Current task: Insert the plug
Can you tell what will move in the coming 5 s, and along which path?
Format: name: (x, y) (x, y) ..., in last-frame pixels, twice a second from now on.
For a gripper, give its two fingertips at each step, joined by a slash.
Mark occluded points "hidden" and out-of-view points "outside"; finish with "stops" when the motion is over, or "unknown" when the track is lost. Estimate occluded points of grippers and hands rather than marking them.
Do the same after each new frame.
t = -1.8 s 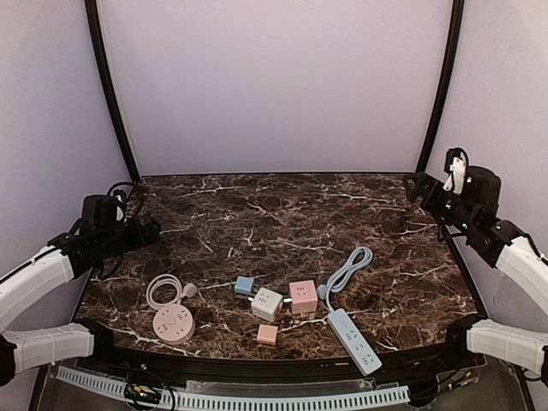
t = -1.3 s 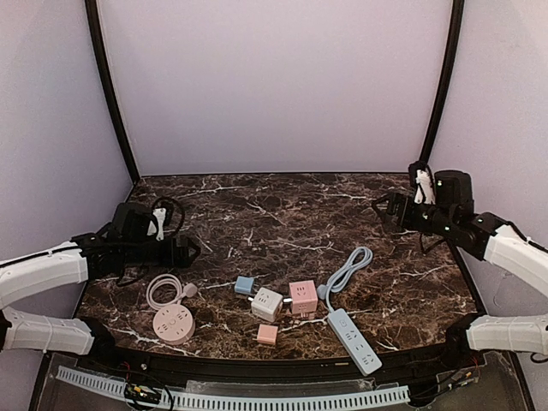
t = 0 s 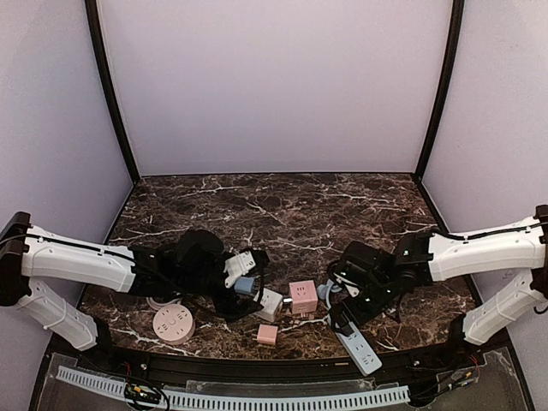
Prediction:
light blue power strip: (354, 341) (355, 340) (353, 326) (345, 309) (342, 303) stops
white cube adapter: (266, 304) (266, 304) (266, 304) (266, 304) (266, 304) (266, 304) (268, 304) (268, 300) (274, 288) (287, 262) (291, 245)
robot's left gripper: (249, 274)/(262, 308) (250, 270)/(260, 307) (253, 274)/(261, 312) (256, 272)/(255, 314) (265, 269)/(257, 308) (268, 272)/(259, 307) (268, 286)/(257, 318) (269, 293)/(263, 309) (267, 269)/(265, 289) (280, 254)/(282, 274) (277, 233)/(285, 250)
robot's right gripper: (334, 328)/(363, 310) (337, 337)/(359, 323) (336, 322)/(349, 315) (323, 292)/(344, 285) (314, 261)/(346, 254) (320, 239)/(352, 232) (322, 242)/(354, 234) (321, 241)/(352, 233) (318, 240)/(347, 234) (312, 233)/(336, 236) (306, 242)/(330, 249)

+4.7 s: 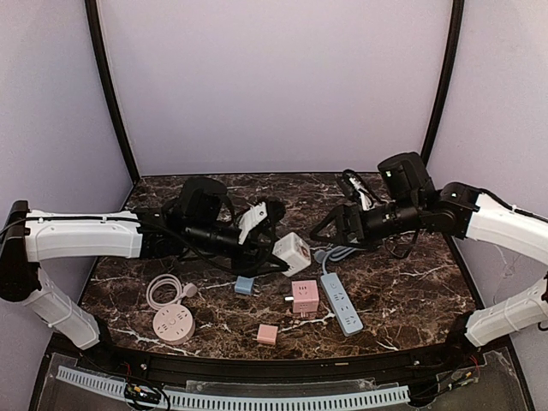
white cube adapter: (292, 253) (291, 241) (295, 232) (300, 233) (306, 236) (358, 203) (385, 196) (392, 199) (392, 202) stops
robot's left gripper: (282, 246)/(286, 265) (278, 233)/(287, 251) (282, 226)/(294, 246) (284, 227)/(296, 246) (280, 225)/(303, 259) (311, 244)/(345, 269) (324, 265)/(363, 278) (329, 283)/(368, 289) (325, 292)/(360, 296) (327, 296)/(358, 300) (335, 292)/(355, 296)
robot's right gripper: (312, 236)/(335, 242) (297, 240)/(324, 246) (287, 234)/(315, 237) (290, 236)/(308, 236) (307, 237)/(325, 235) (361, 199)/(381, 199) (381, 202)/(402, 202) (388, 202)/(408, 203) (387, 204)/(407, 205) (386, 207)/(405, 207) (384, 207)/(404, 208)

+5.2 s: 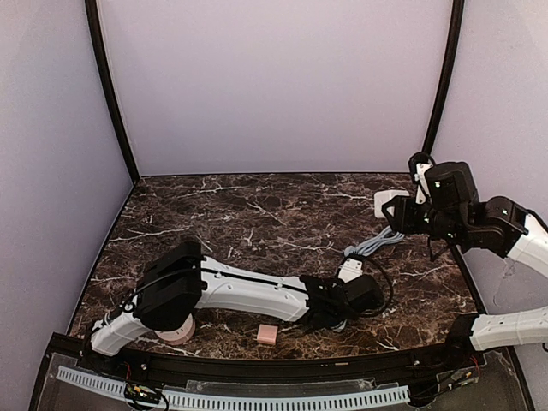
white cube adapter: (390, 205) (389, 212) (381, 225) (365, 251) (353, 273) (349, 286) (351, 289) stops
robot's left gripper: (338, 290)/(353, 295) (343, 293)/(355, 303) (335, 297)/(355, 322) (320, 263)/(345, 292) (256, 245)/(285, 273) (234, 241)/(264, 268) (228, 240)/(258, 266) stops
robot's right gripper: (385, 207)/(405, 208) (385, 215)/(404, 214) (379, 229)/(398, 226) (364, 255)/(381, 250) (351, 281)/(367, 271) (348, 292)/(363, 280) (348, 292)/(364, 279) stops

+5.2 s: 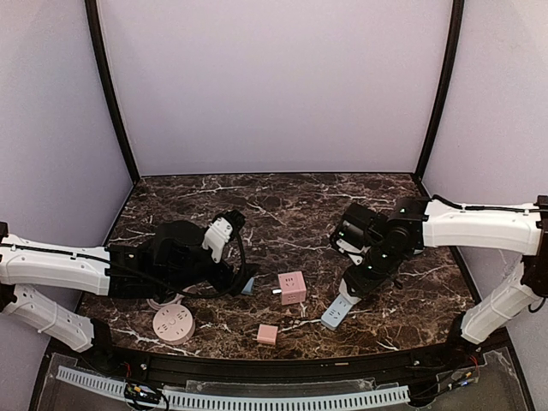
light blue power strip: (345, 302) (345, 302) (345, 302) (338, 306) (332, 310) (330, 311) (330, 311) (330, 311) (330, 311) (330, 311) (327, 307)
white cube adapter: (354, 289) (353, 287) (352, 287) (344, 292) (337, 295) stops
robot's right gripper: (352, 292)/(368, 279) (350, 290)/(366, 277) (349, 293)/(364, 280) (345, 293)/(360, 278) (332, 301)/(346, 287) (332, 301)/(346, 286) (332, 304)/(345, 288) (334, 305)/(347, 290) (334, 309)/(348, 294) (335, 307)/(348, 293) (331, 302)/(347, 290)

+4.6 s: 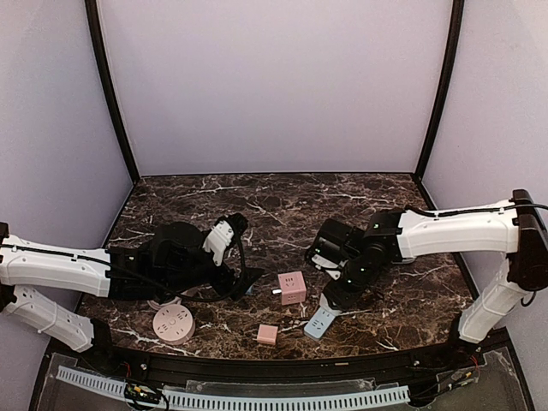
small blue plug: (244, 285) (244, 285) (244, 285) (244, 285) (244, 285) (244, 285) (245, 285) (247, 284) (250, 270) (256, 254) (256, 252)
robot's left gripper: (235, 244)/(263, 271) (236, 245)/(263, 272) (236, 245)/(263, 273) (236, 245)/(264, 272) (233, 255)/(261, 276) (224, 280)/(250, 295) (230, 284)/(252, 295) (240, 283)/(253, 289) (242, 269)/(254, 278) (247, 252)/(258, 264) (249, 250)/(258, 264)
robot's right gripper: (335, 306)/(349, 292) (331, 301)/(347, 290) (328, 299)/(344, 287) (323, 294)/(352, 275) (319, 274)/(351, 255) (307, 268)/(338, 249) (303, 271)/(333, 252) (302, 271)/(331, 252) (298, 270)/(327, 251) (276, 261)/(298, 251) (260, 259)/(278, 256)

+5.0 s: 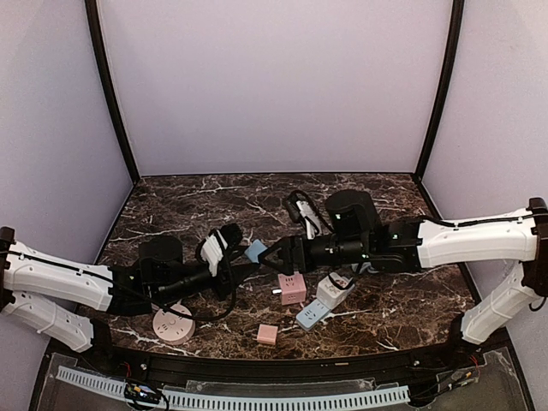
small blue plug: (256, 252) (255, 252) (261, 258) (274, 269) (300, 287) (301, 291) (301, 294) (300, 293) (299, 289) (299, 299) hidden
robot's left gripper: (249, 250)/(258, 263) (247, 250)/(256, 264) (245, 249)/(256, 268) (237, 243)/(256, 282) (259, 254)/(267, 291) (290, 277)/(290, 301) (295, 287)/(295, 300) (297, 291)/(297, 299) (290, 281)/(294, 289) (292, 292)/(298, 298) (301, 299)/(307, 305)
robot's right gripper: (260, 259)/(277, 256) (256, 259)/(267, 257) (257, 258)/(262, 257) (277, 269)/(281, 265) (307, 294)/(307, 286) (308, 298)/(308, 290) (306, 301)/(305, 293) (305, 306)/(306, 280) (320, 260)/(346, 242) (343, 249)/(377, 240) (346, 250)/(381, 242)

